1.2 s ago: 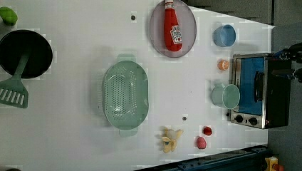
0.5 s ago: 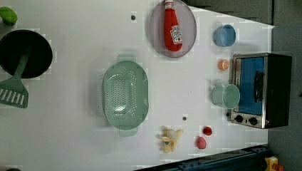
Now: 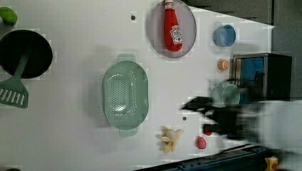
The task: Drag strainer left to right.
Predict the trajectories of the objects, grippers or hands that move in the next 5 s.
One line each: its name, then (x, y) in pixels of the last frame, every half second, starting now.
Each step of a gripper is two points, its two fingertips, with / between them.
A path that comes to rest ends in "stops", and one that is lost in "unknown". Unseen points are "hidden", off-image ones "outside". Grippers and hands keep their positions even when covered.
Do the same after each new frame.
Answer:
green oval strainer: (125, 95) (125, 95) (125, 95) (125, 95) (126, 96) (131, 96) (150, 94) (164, 92) (178, 92) (192, 91) (196, 90)
black robot gripper: (180, 109)/(201, 129) (162, 105)/(178, 125) (145, 101)/(155, 122) (127, 97)/(132, 118) (130, 91)/(134, 113) (137, 87)/(140, 109) (155, 86)/(157, 108) (167, 84)/(169, 104) (181, 83)/(183, 103) (195, 82)/(196, 101) (199, 82)/(200, 101)

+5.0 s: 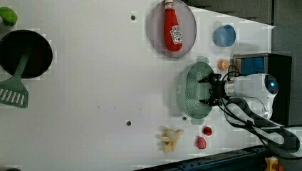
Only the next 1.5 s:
black robot gripper: (198, 82)/(200, 101) (205, 83)/(210, 103) (253, 89)/(259, 112) (287, 93)/(295, 118)

